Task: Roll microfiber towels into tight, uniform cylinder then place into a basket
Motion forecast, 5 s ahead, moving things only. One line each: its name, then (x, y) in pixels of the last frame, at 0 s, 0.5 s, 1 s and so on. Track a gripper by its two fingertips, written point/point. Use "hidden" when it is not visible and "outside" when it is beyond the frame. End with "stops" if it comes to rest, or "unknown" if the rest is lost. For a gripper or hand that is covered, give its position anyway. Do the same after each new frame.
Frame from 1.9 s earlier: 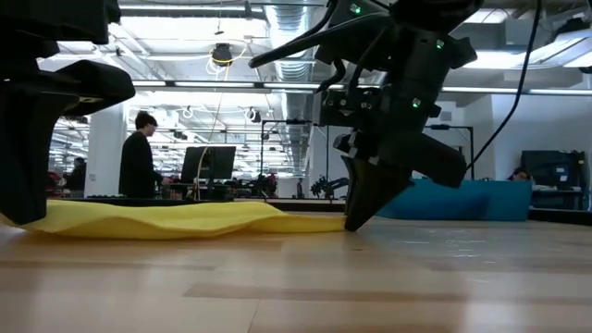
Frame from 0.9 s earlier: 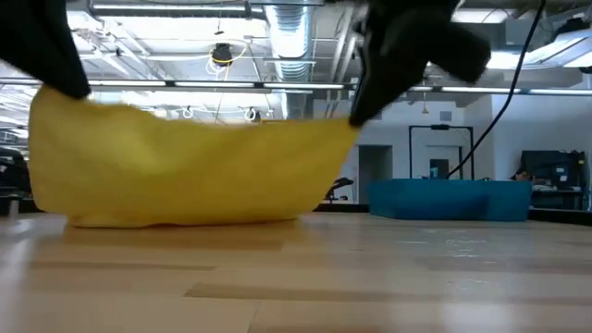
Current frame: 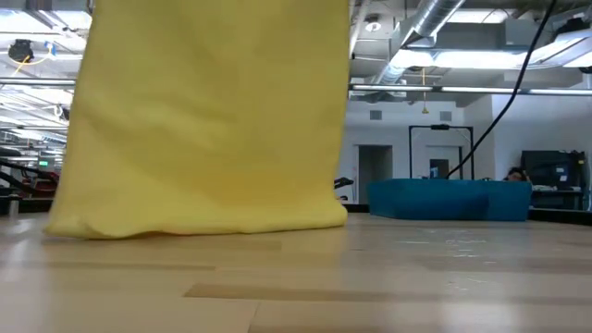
yellow microfiber towel: (205, 97) (220, 88) (224, 74) (233, 81) (257, 69) (276, 83) (268, 93) (291, 102) (274, 79) (283, 83) (289, 91)
robot's left gripper: outside outside outside outside outside outside outside outside (133, 13)/(133, 13) outside (143, 58)/(143, 58)
robot's right gripper: outside outside outside outside outside outside outside outside outside outside (454, 20)/(454, 20)

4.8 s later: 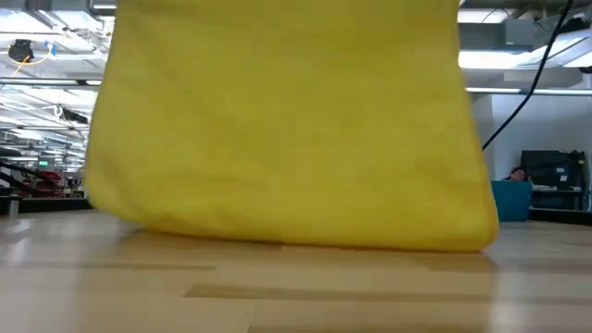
yellow microfiber towel: (289, 85) (289, 100) (289, 114) (287, 133) (284, 154) (283, 174) (286, 190) (290, 206) (294, 214) (298, 215) (303, 225)
robot's left gripper: (135, 8)/(135, 8) (151, 92)/(151, 92) (139, 42)/(139, 42) outside outside (114, 92)/(114, 92) (158, 137)/(158, 137) (177, 151)/(177, 151) (180, 164)/(180, 164) (194, 160)/(194, 160) (194, 158)/(195, 161)
robot's right gripper: outside (451, 83)/(451, 83) (482, 20)/(482, 21) outside outside (492, 100)/(492, 100) (470, 160)/(470, 160) (454, 167)/(455, 167) (445, 168)/(445, 168) (444, 169)/(445, 168) (440, 169)/(443, 167)

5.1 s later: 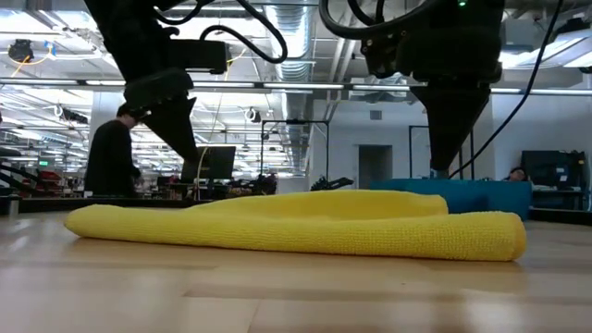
yellow microfiber towel: (303, 227) (303, 227) (303, 227) (303, 228) (306, 229) (313, 228) (319, 228) (297, 223) (269, 218) (271, 219) (273, 224)
robot's left gripper: (193, 159)/(194, 162) (193, 166)/(193, 169) (209, 196)/(209, 197) (217, 195)/(219, 197) (208, 202)/(208, 204) (229, 179)/(226, 178) (219, 228)/(215, 231) (215, 202)/(211, 212) (262, 186)/(260, 193) (286, 200)/(284, 207) (245, 258)/(229, 266)
robot's right gripper: (439, 170)/(443, 167) (459, 169)/(450, 163) (397, 207)/(391, 202) (338, 213)/(340, 210) (345, 222)/(348, 218) (362, 134)/(364, 132) (366, 92)/(369, 92) (367, 98)/(370, 98) (368, 96)/(372, 96) (371, 100)/(374, 100) (366, 107)/(371, 106)

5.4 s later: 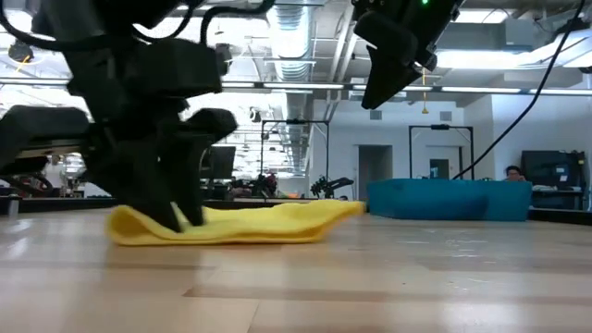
yellow microfiber towel: (229, 225) (187, 220) (187, 220) (188, 220) (194, 220) (199, 219) (202, 219) (202, 219) (198, 219) (196, 213) (211, 182)
robot's left gripper: (187, 239)/(166, 249) (159, 198)/(140, 207) (64, 184)/(30, 194) (81, 176)/(51, 189) (98, 212)/(72, 229) (113, 217)/(95, 230) (108, 223)/(107, 223) (107, 224)/(106, 224) (106, 224)/(106, 224) (100, 220)/(100, 220) (20, 138)/(20, 138)
robot's right gripper: (364, 108)/(371, 108) (366, 105)/(371, 105) (352, 68)/(353, 71) (317, 92)/(313, 87) (300, 108)/(293, 105) (291, 155)/(284, 150) (291, 184)/(283, 176) (285, 205)/(274, 189) (288, 240)/(278, 222) (298, 220)/(297, 218) (321, 95)/(320, 95)

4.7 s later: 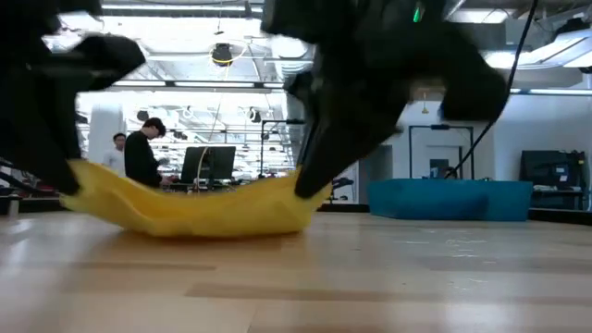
yellow microfiber towel: (196, 209) (221, 164) (243, 172) (263, 194) (276, 187) (285, 186) (292, 196) (299, 205) (301, 210) stops
robot's left gripper: (84, 194)/(84, 194) (36, 89)/(36, 89) (165, 112)/(165, 113) (211, 157)/(211, 157) (214, 124)/(214, 124) (236, 130)/(236, 130) (253, 161)/(253, 161) (251, 176)/(251, 176) (236, 190)/(233, 196) (251, 182)/(247, 189) (258, 198)/(255, 206)
robot's right gripper: (304, 194)/(303, 194) (328, 23)/(326, 25) (353, 132)/(353, 132) (364, 187)/(364, 187) (367, 145)/(366, 145) (375, 175)/(375, 175) (384, 193)/(384, 193) (378, 201)/(378, 201) (375, 202)/(377, 197) (395, 179)/(395, 170) (397, 139)/(397, 134)

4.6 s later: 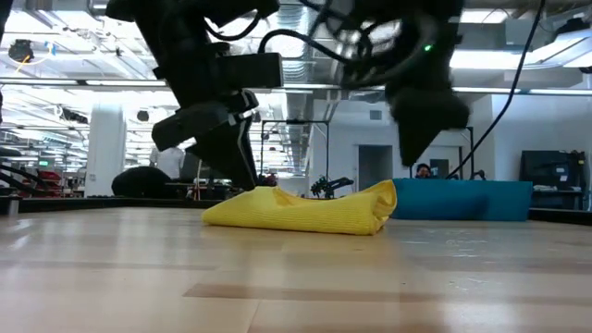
yellow microfiber towel: (302, 211) (301, 212) (301, 213) (300, 214) (298, 215) (301, 216) (308, 216) (310, 216) (301, 213) (288, 212) (286, 212)
robot's left gripper: (253, 180)/(249, 187) (258, 198)/(256, 205) (252, 201)/(249, 209) (257, 191)/(255, 199) (232, 218)/(231, 224) (236, 172)/(234, 177) (259, 177)/(256, 180) (265, 179)/(261, 181) (247, 220)/(243, 225) (238, 179)/(236, 185) (273, 170)/(271, 175)
robot's right gripper: (406, 168)/(404, 159) (386, 142)/(386, 139) (339, 183)/(337, 182) (349, 236)/(347, 230) (358, 234)/(355, 229) (364, 225)/(360, 220) (384, 189)/(377, 182) (375, 94)/(373, 91) (389, 104)/(388, 101) (373, 102)/(375, 101) (359, 153)/(359, 152)

